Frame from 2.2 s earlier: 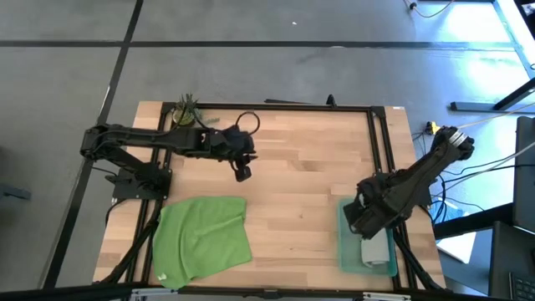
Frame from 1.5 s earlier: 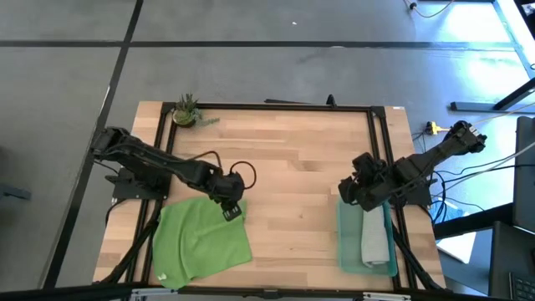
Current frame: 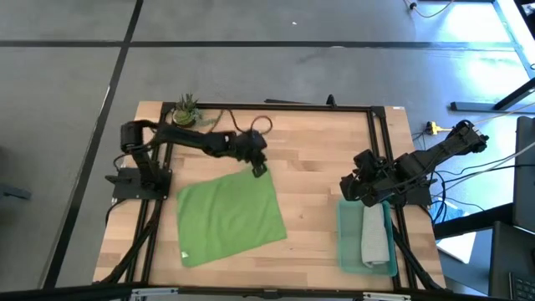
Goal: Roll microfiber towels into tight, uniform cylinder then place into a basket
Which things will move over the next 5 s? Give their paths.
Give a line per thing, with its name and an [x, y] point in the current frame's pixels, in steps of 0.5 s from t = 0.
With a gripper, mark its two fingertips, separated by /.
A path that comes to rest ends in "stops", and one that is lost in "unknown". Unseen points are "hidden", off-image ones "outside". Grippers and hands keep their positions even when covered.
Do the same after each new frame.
green microfiber towel: [229, 216] [229, 216] [229, 216] [229, 216] [230, 216] [233, 215] [236, 213] [240, 211] [243, 208] [248, 205] [252, 201]
robot's left gripper: [266, 158]/[267, 161] [239, 167]/[241, 170] [208, 199]/[211, 201] [192, 205]/[195, 207] [194, 208]/[197, 209] [198, 211]/[201, 212] [216, 220]/[218, 221] [215, 210]/[217, 212] [210, 208]/[212, 210] [220, 215]/[222, 217] [216, 209]/[218, 211]
robot's right gripper: [342, 179]/[353, 172] [328, 179]/[337, 170] [302, 185]/[307, 173] [278, 196]/[280, 184] [273, 206]/[273, 194] [272, 206]/[271, 195] [271, 182]/[274, 171] [279, 195]/[277, 184] [290, 197]/[290, 186] [288, 175]/[291, 164] [291, 187]/[291, 176]

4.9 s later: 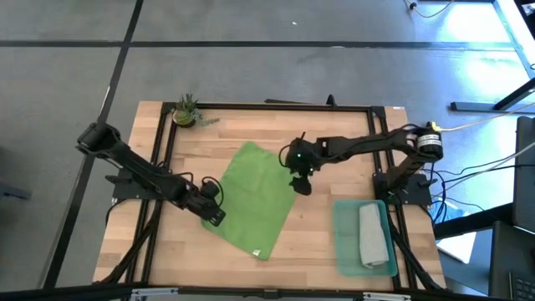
green microfiber towel: [252, 201] [254, 198] [255, 194] [256, 192] [256, 192] [256, 192] [256, 192] [256, 192] [257, 192] stops
robot's left gripper: [217, 210]/[219, 212] [215, 211]/[217, 213] [222, 209]/[225, 212] [218, 208]/[220, 211] [207, 219]/[208, 224] [210, 217]/[210, 222] [212, 219]/[212, 223] [210, 220]/[210, 225] [212, 223]/[212, 223] [225, 215]/[225, 215] [234, 200]/[234, 200]
robot's right gripper: [289, 185]/[290, 174] [290, 179]/[292, 168] [285, 164]/[288, 154] [284, 179]/[283, 167] [285, 196]/[283, 183] [285, 199]/[283, 185] [285, 199]/[283, 185] [285, 199]/[283, 186] [291, 204]/[288, 191] [294, 228]/[288, 216] [289, 240]/[284, 226]

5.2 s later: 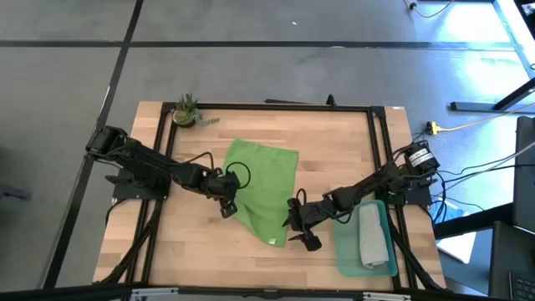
green microfiber towel: [261, 189] [262, 185] [262, 184] [262, 183] [262, 183] [262, 182] [262, 182] [262, 182] [262, 177] [260, 170] [259, 165]
robot's left gripper: [235, 196]/[235, 196] [237, 185]/[237, 185] [236, 180]/[236, 180] [236, 180]/[236, 180] [236, 180]/[236, 180] [236, 180]/[236, 180] [236, 180]/[236, 180] [236, 180]/[236, 180] [233, 176]/[233, 176] [224, 155]/[224, 156] [230, 142]/[230, 142]
robot's right gripper: [288, 240]/[283, 227] [282, 243]/[276, 230] [281, 246]/[276, 233] [279, 245]/[275, 232] [275, 238]/[273, 225] [276, 239]/[274, 231] [277, 243]/[276, 235] [276, 238]/[276, 237] [278, 220]/[278, 220] [288, 183]/[288, 182] [295, 161]/[295, 161]

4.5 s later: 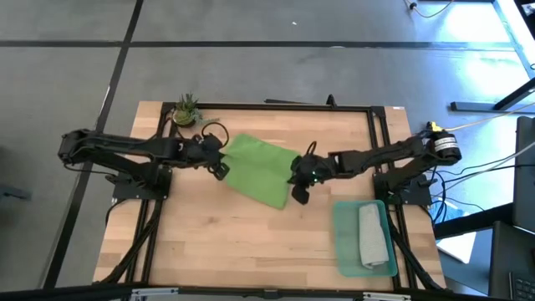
green microfiber towel: [260, 170] [259, 165] [259, 164] [257, 162] [255, 160] [254, 159] [254, 159] [253, 161] [250, 164] stops
robot's left gripper: [224, 155]/[224, 156] [230, 142]/[230, 142] [231, 137]/[231, 137] [228, 130]/[231, 132] [228, 125]/[232, 127] [228, 127]/[231, 129] [240, 162]/[242, 165] [233, 160]/[234, 162] [226, 159]/[228, 160] [226, 143]/[228, 145] [225, 151]/[227, 153]
robot's right gripper: [288, 183]/[288, 182] [295, 161]/[295, 161] [297, 158]/[298, 158] [295, 158]/[298, 154] [291, 158]/[296, 150] [291, 158]/[296, 150] [289, 158]/[294, 149] [284, 157]/[288, 149] [285, 166]/[289, 159] [284, 181]/[286, 174] [281, 169]/[283, 161]

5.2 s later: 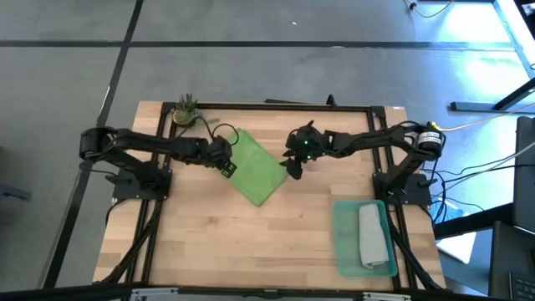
green microfiber towel: [249, 167] [250, 166] [253, 163] [253, 163] [254, 161] [255, 157] [256, 155] [256, 155] [255, 153] [253, 151] [254, 145]
robot's left gripper: [225, 158]/[227, 160] [225, 161]/[227, 163] [230, 148]/[232, 150] [241, 153]/[242, 155] [236, 165]/[238, 167] [239, 152]/[240, 155] [242, 149]/[243, 151] [241, 151]/[242, 154] [241, 151]/[242, 153] [241, 152]/[242, 155] [242, 155]/[243, 158]
robot's right gripper: [280, 164]/[283, 156] [283, 171]/[285, 163] [284, 181]/[286, 172] [277, 169]/[279, 160] [280, 174]/[282, 165] [282, 186]/[282, 177] [278, 185]/[278, 175] [276, 189]/[275, 179] [277, 184]/[277, 182] [269, 170]/[269, 170] [270, 144]/[270, 144]

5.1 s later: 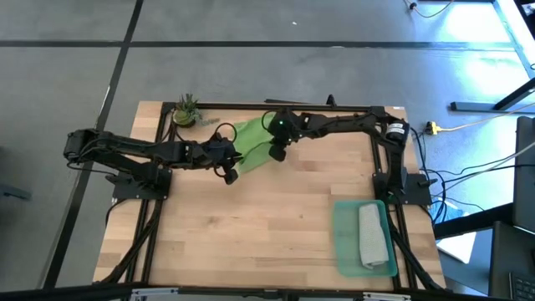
green microfiber towel: [254, 144] [255, 142] [256, 139] [258, 138] [260, 140] [259, 153] [260, 170] stops
robot's left gripper: [242, 155]/[243, 158] [242, 155]/[243, 158] [241, 155]/[242, 158] [241, 151]/[242, 153] [249, 156]/[250, 158] [242, 178]/[243, 180] [238, 188]/[238, 190] [238, 194]/[238, 197] stops
robot's right gripper: [270, 143]/[270, 143] [274, 132]/[274, 131] [273, 133]/[276, 128] [278, 129]/[284, 121] [286, 140]/[291, 133] [285, 144]/[289, 137] [286, 156]/[288, 146] [284, 181]/[282, 170] [278, 199]/[273, 188] [276, 194]/[271, 184] [274, 191]/[274, 189]

